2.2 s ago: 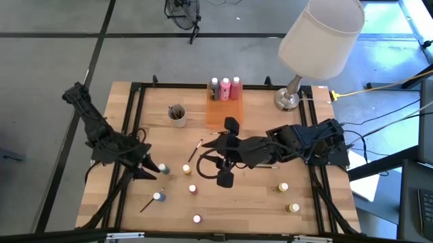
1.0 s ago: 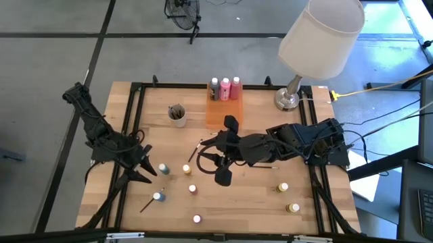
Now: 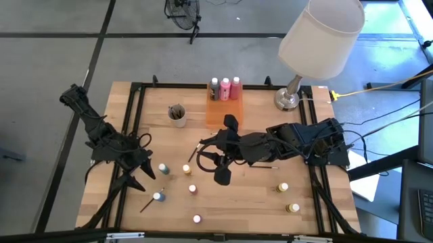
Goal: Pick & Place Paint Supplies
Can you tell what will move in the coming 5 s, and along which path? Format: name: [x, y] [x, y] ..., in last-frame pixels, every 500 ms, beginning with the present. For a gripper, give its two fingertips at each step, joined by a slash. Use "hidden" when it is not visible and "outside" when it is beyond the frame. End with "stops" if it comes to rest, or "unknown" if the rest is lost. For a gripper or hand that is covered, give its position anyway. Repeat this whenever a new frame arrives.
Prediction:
robot's left gripper: [155, 180]/[145, 191] [154, 178]/[145, 189] [149, 165]/[140, 177] [150, 159]/[142, 172] [153, 157]/[148, 170] [154, 158]/[152, 171] [155, 159]/[154, 172] [158, 160]/[156, 173] [159, 166]/[157, 179] [161, 166]/[159, 177] [165, 165]/[163, 175]
robot's right gripper: [198, 152]/[200, 143] [197, 151]/[199, 142] [191, 150]/[194, 141] [187, 150]/[191, 143] [188, 165]/[190, 157] [193, 181]/[194, 172] [194, 183]/[195, 173] [193, 183]/[194, 173] [192, 182]/[194, 173] [189, 178]/[191, 169] [188, 174]/[190, 165]

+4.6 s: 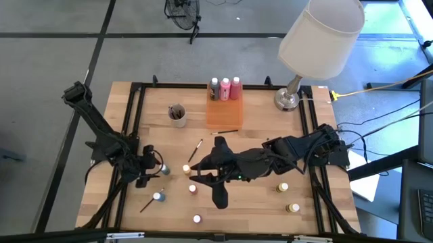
teal paint bottle with white cap: [164, 169] [164, 169] [164, 169] [164, 169] [165, 168] [165, 168] [165, 168] [163, 167] [163, 162] [166, 150] [174, 146]
robot's left gripper: [161, 166]/[160, 177] [165, 164]/[164, 174] [166, 163]/[166, 173] [167, 164]/[166, 174] [167, 164]/[166, 174] [168, 166]/[167, 172] [168, 167]/[167, 173] [164, 164]/[163, 170] [165, 162]/[165, 169] [170, 143]/[170, 151] [185, 147]/[183, 155]
robot's right gripper: [189, 177]/[191, 168] [188, 174]/[190, 165] [188, 173]/[189, 164] [188, 173]/[189, 164] [187, 170]/[189, 161] [186, 168]/[188, 159] [187, 168]/[189, 159] [190, 168]/[191, 159] [192, 174]/[194, 157] [183, 159]/[185, 142] [178, 156]/[181, 140]

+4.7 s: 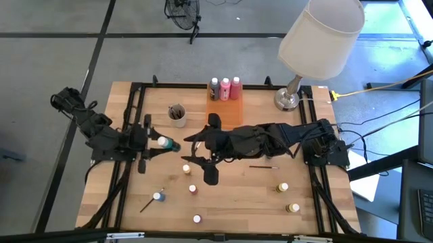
teal paint bottle with white cap: [168, 144] [177, 148] [186, 152] [186, 151] [185, 151] [185, 151] [186, 151] [186, 151] [187, 151] [207, 144] [232, 135]
robot's left gripper: [174, 141]/[173, 149] [188, 148]/[187, 156] [190, 149]/[188, 157] [191, 149]/[189, 157] [191, 148]/[189, 157] [191, 148]/[189, 157] [191, 148]/[189, 157] [190, 150]/[188, 160] [189, 146]/[186, 160] [171, 132]/[170, 145] [156, 127]/[155, 139]
robot's right gripper: [181, 156]/[184, 139] [177, 158]/[180, 142] [178, 160]/[181, 144] [177, 159]/[180, 143] [176, 158]/[178, 141] [176, 155]/[177, 142] [176, 153]/[177, 145] [176, 153]/[177, 145] [177, 153]/[178, 145] [188, 149]/[191, 142] [230, 128]/[236, 123]

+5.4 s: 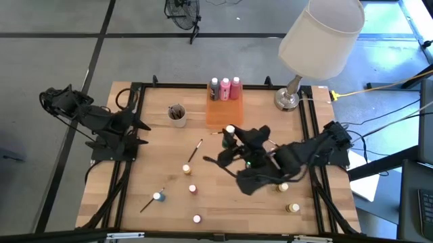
teal paint bottle with white cap: [229, 136] [227, 123] [225, 110] [223, 97] [222, 101] [219, 104] [215, 107] [213, 109] [211, 113] [210, 116] [210, 118]
robot's left gripper: [151, 131]/[148, 143] [148, 134]/[145, 145] [149, 132]/[148, 142] [150, 125]/[151, 135] [150, 116]/[153, 127] [150, 113]/[153, 123] [150, 112]/[153, 121] [149, 108]/[153, 116] [148, 105]/[153, 112] [147, 103]/[153, 109] [147, 102]/[152, 108]
robot's right gripper: [224, 128]/[230, 125] [201, 126]/[206, 123] [187, 107]/[190, 101] [217, 95]/[220, 90] [221, 102]/[224, 97] [216, 97]/[219, 94] [210, 104]/[213, 101] [209, 107]/[211, 104] [205, 112]/[207, 108] [205, 115]/[206, 111] [203, 119]/[204, 115]

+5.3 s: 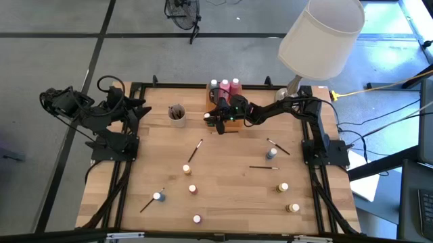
robot's left gripper: [147, 102]/[152, 108] [146, 100]/[152, 107] [146, 100]/[152, 107] [146, 100]/[152, 107] [146, 101]/[152, 108] [146, 102]/[152, 108] [147, 105]/[152, 112] [148, 102]/[153, 110] [149, 105]/[154, 115] [150, 109]/[154, 119] [151, 116]/[154, 126]
robot's right gripper: [204, 119]/[204, 115] [204, 120]/[205, 116] [203, 122]/[204, 117] [203, 122]/[204, 116] [202, 123]/[204, 115] [201, 116]/[203, 107] [211, 112]/[211, 101] [239, 134]/[238, 125] [261, 139]/[267, 133] [265, 143]/[273, 138] [265, 142]/[271, 136]

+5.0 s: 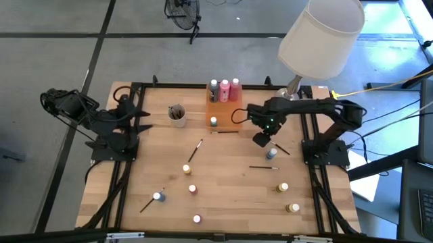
robot's left gripper: [151, 116]/[154, 126] [151, 125]/[152, 135] stops

